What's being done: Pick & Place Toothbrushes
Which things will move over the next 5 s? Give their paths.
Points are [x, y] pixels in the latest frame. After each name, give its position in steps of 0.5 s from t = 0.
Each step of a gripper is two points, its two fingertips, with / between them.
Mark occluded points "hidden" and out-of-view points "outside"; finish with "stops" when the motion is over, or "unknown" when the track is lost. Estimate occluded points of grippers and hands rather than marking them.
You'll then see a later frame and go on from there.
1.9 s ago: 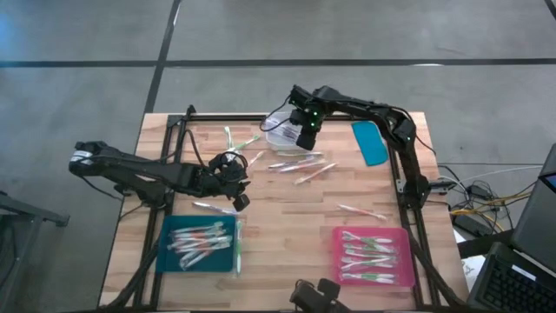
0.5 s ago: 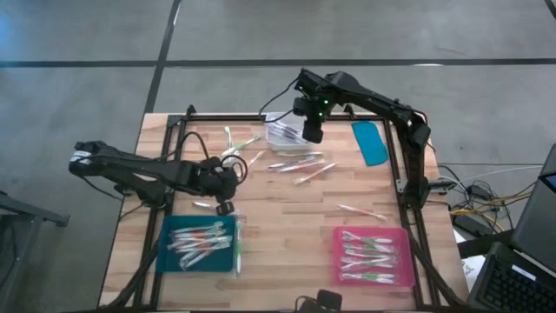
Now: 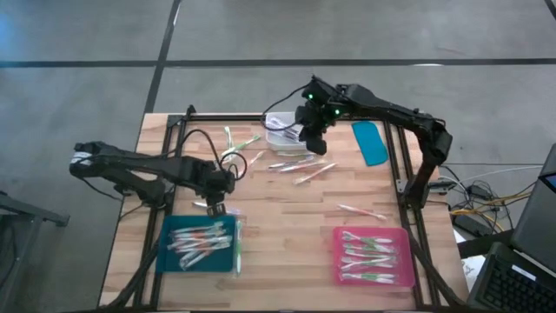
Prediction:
wrapped purple toothbrush: [216, 209] [216, 209] [216, 209] [216, 209] [216, 209] [228, 209] [243, 205] stops
robot's left gripper: [220, 193]/[221, 198] [228, 197]/[230, 201] [229, 200]/[232, 204] [225, 203]/[228, 205] [228, 212]/[228, 212] [241, 215]/[241, 215] [268, 201]/[269, 202] [257, 179]/[257, 179] [256, 217]/[256, 217] [249, 250]/[249, 250] [240, 274]/[240, 274]
robot's right gripper: [300, 141]/[300, 139] [290, 159]/[290, 158] [290, 164]/[290, 164] [303, 154]/[303, 153] [310, 148]/[310, 148] stops

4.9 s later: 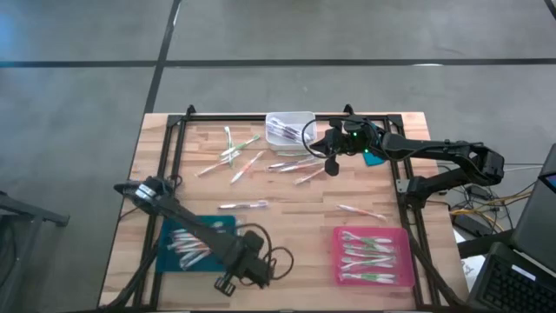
wrapped green toothbrush: [238, 248] [242, 244] [245, 240] [247, 238] stops
robot's left gripper: [241, 268]/[241, 268] [241, 286]/[241, 286] [233, 271]/[233, 271] [251, 267]/[251, 267] [236, 234]/[236, 234] [218, 250]/[218, 250] [208, 266]/[208, 266] [208, 256]/[208, 256] [195, 245]/[195, 245] [186, 261]/[186, 261] [178, 277]/[178, 277]

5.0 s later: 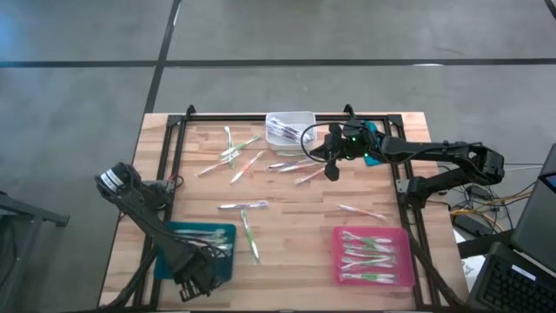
robot's left gripper: [178, 277]/[178, 277] [193, 264]/[193, 264] [227, 224]/[227, 224] [257, 198]/[256, 198] [271, 171]/[271, 172] [286, 156]/[286, 156] [291, 154]/[291, 155] [288, 151]/[288, 152] [283, 163]/[283, 165] [273, 194]/[271, 199] [261, 197]/[255, 205]
robot's right gripper: [309, 153]/[309, 153] [309, 153]/[309, 153] [310, 155]/[310, 155] [311, 156]/[311, 156] [310, 154]/[310, 154] [310, 154]/[310, 154] [314, 163]/[314, 163] [320, 170]/[320, 170] [315, 176]/[315, 176] [312, 184]/[312, 184] [312, 183]/[312, 183]

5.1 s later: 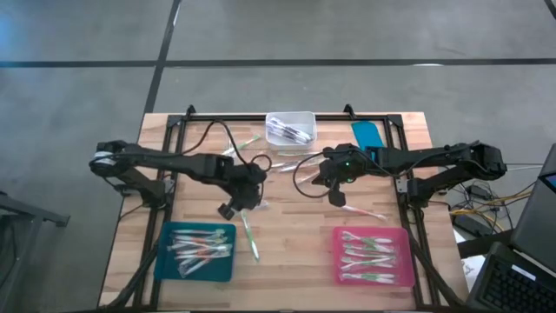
wrapped green toothbrush: [249, 237] [249, 237] [249, 237] [249, 237] [249, 237] [252, 235] [272, 228] [301, 192] [314, 188] [315, 186] [320, 175]
robot's left gripper: [258, 200]/[252, 207] [251, 206]/[243, 212] [249, 208]/[241, 212] [247, 212]/[239, 215] [248, 213]/[241, 215] [245, 214]/[243, 214] [261, 210]/[259, 211] [284, 168]/[283, 169] [292, 163]/[290, 164] [292, 161]/[291, 162] [294, 155]/[293, 156]
robot's right gripper: [312, 183]/[312, 183] [312, 181]/[312, 181] [312, 181]/[312, 181] [312, 180]/[312, 179] [312, 180]/[312, 180] [312, 180]/[312, 180] [313, 184]/[313, 183] [315, 198]/[315, 198] [315, 195]/[315, 188] [314, 190]/[316, 180] [316, 187]/[318, 181]

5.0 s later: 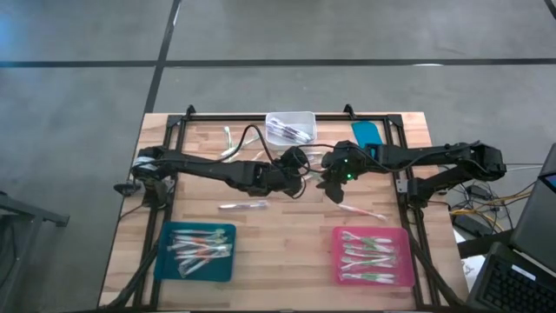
wrapped green toothbrush: [320, 175] [320, 175] [319, 174] [323, 170] [341, 183] [360, 217] [364, 230] [367, 241] stops
robot's left gripper: [294, 155]/[293, 156] [295, 156]/[293, 157] [290, 156]/[284, 163] [270, 151]/[266, 160] [260, 145]/[257, 155] [271, 141]/[270, 152] [276, 139]/[276, 149] stops
robot's right gripper: [316, 187]/[318, 181] [317, 185]/[318, 183] [318, 185]/[319, 184] [326, 179]/[326, 178] [351, 194]/[352, 192] [370, 227]/[370, 225] [385, 252]/[384, 250] [380, 254]/[380, 252] [381, 253]/[381, 251] [383, 258]/[383, 250] [384, 256]/[384, 247]

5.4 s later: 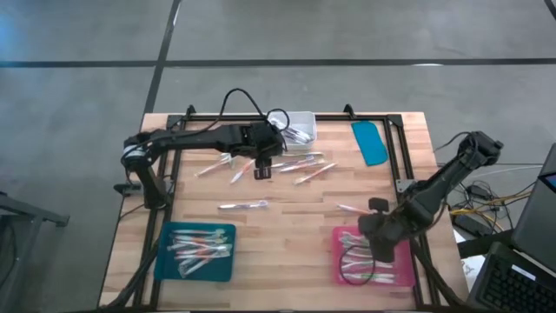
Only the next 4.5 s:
wrapped purple toothbrush: [243, 205] [243, 205] [243, 205] [243, 205] [243, 205] [244, 206] [255, 197] [268, 185] [290, 177] [305, 173]
robot's left gripper: [270, 149]/[270, 158] [263, 164]/[264, 173] [243, 183]/[243, 192] [236, 191]/[237, 200] [235, 200]/[236, 208] [236, 204]/[238, 212] [238, 204]/[239, 207] [260, 191]/[260, 192] [291, 179]/[292, 180] [305, 173]/[305, 175]
robot's right gripper: [367, 239]/[366, 232] [353, 215]/[353, 211] [349, 208]/[349, 204] [345, 208]/[345, 200] [343, 207]/[343, 199] [342, 203]/[342, 196] [341, 196]/[341, 193] [335, 183]/[335, 183] [323, 185]/[323, 184] [316, 182]/[317, 179]

